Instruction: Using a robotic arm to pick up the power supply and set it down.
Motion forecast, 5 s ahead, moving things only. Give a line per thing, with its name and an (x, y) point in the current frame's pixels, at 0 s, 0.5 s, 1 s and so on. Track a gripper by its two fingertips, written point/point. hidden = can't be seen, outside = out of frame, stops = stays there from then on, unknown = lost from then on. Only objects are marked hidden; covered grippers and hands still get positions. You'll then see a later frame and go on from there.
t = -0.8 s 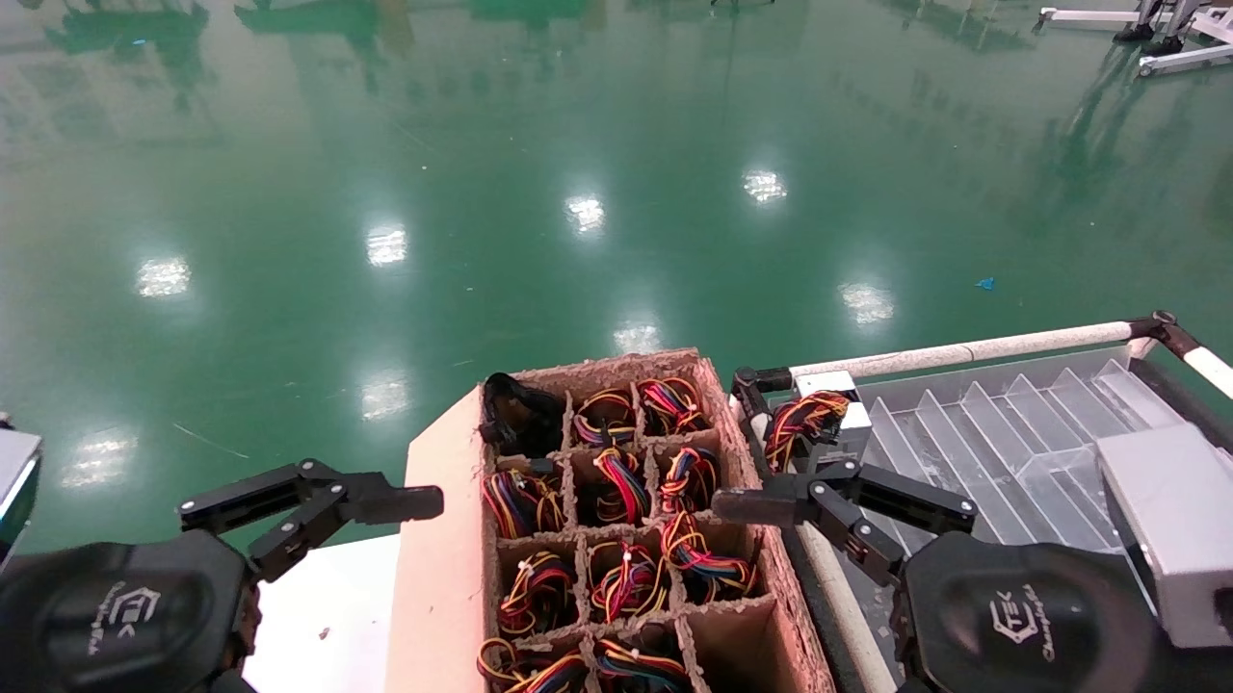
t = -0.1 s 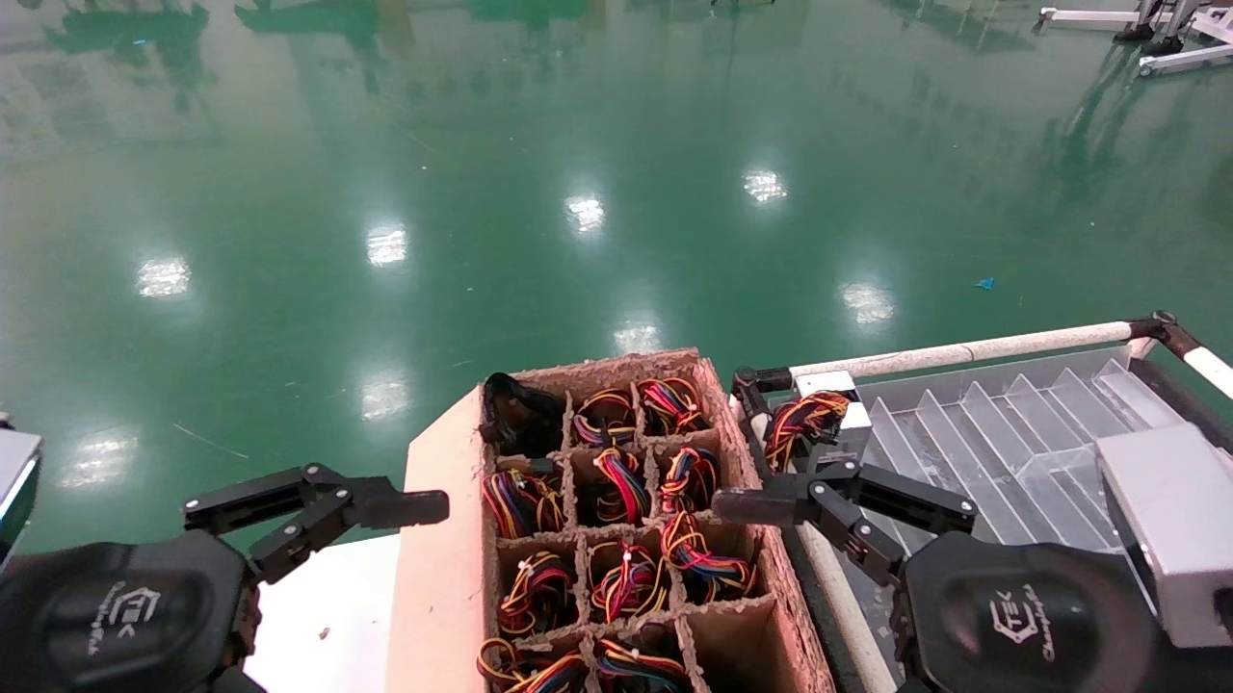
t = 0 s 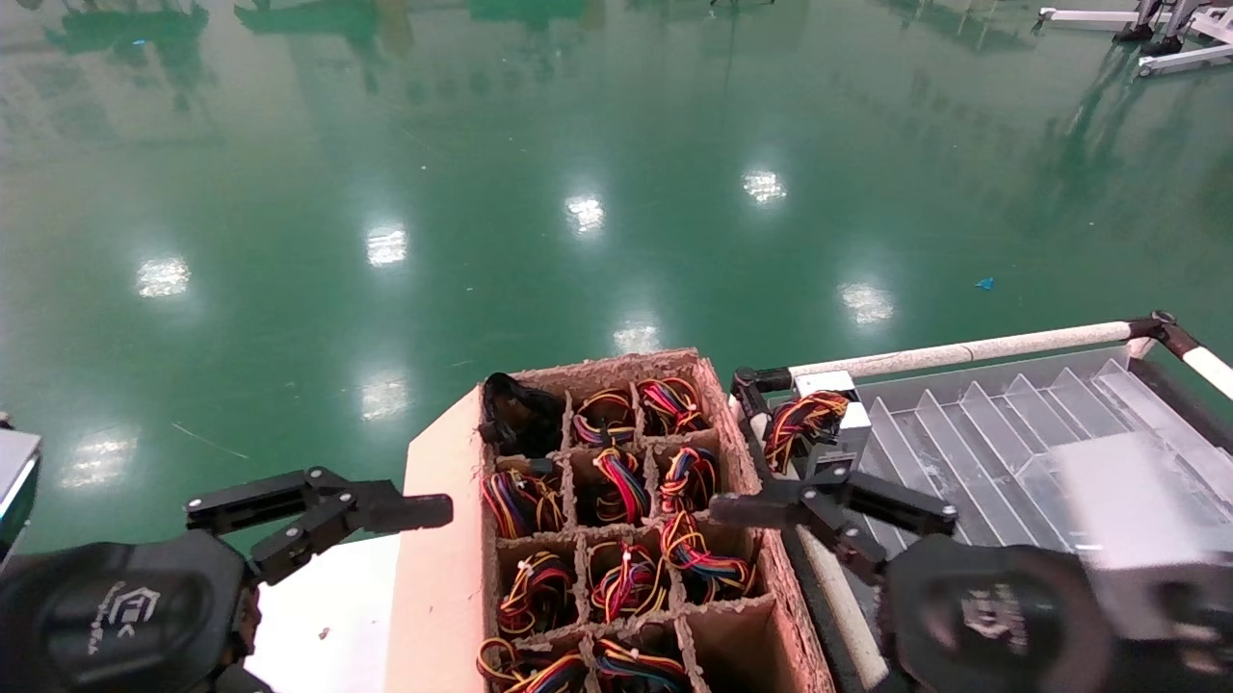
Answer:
grey power supply with coloured cables: (707, 570) (707, 570) (707, 570) (707, 570) (706, 569) (705, 545) (705, 508) (795, 437) (906, 358) (897, 404) (861, 449)
robot's left gripper: outside/(445, 505) (463, 667)/(463, 530) (476, 618)/(475, 567) (478, 597)/(478, 586) (478, 598)/(477, 585) (476, 618)/(475, 567) (461, 670)/(462, 528) outside/(445, 505) outside/(440, 499) stops
robot's right gripper: outside/(719, 547) (687, 662)/(703, 540) (690, 637)/(703, 538) (684, 615)/(692, 533) (694, 590)/(700, 541) (698, 568)/(700, 553) (711, 462)/(712, 456) (795, 277)/(797, 271) (925, 242)/(927, 236) (920, 329)/(921, 324) (872, 375)/(873, 370)

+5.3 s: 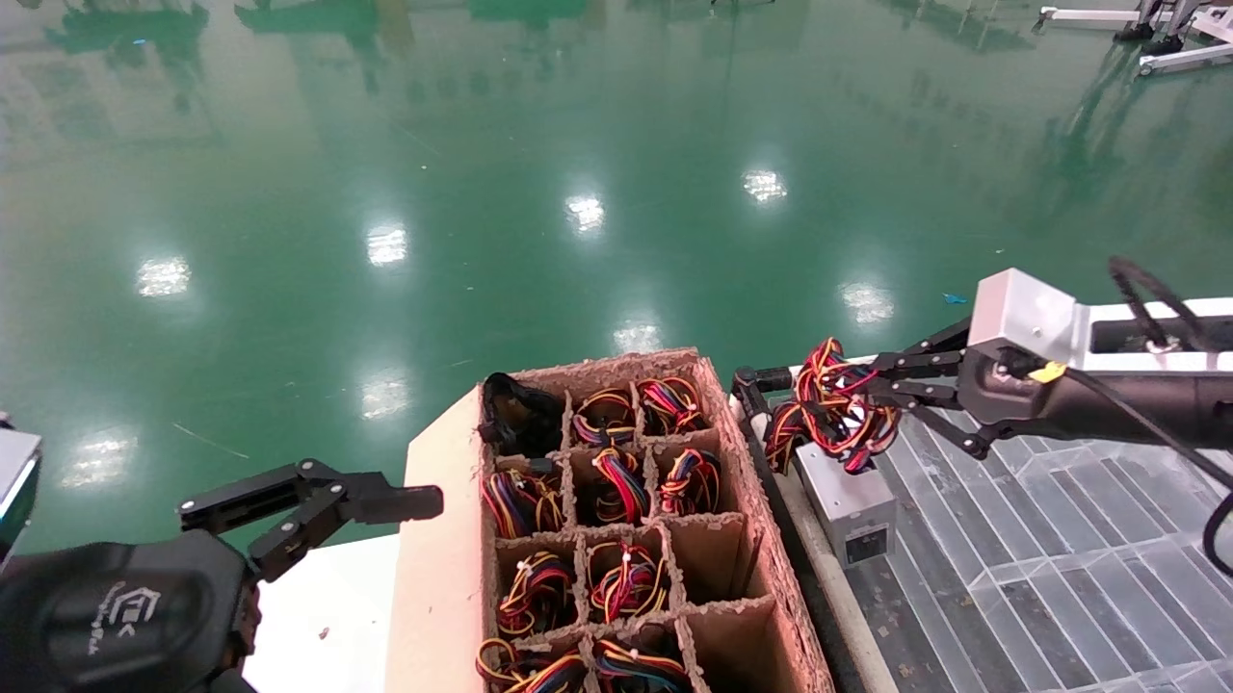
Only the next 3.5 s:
grey power supply with coloured cables: (842, 462) (852, 470) (863, 475) (864, 480) (855, 492) (849, 502) stops
robot's right gripper: (854, 390)/(854, 385) (862, 406)/(863, 401) (879, 410)/(880, 405) (881, 413)/(883, 402) (879, 427)/(889, 389) (852, 447)/(872, 378) (807, 478)/(830, 390) (766, 535)/(785, 428)

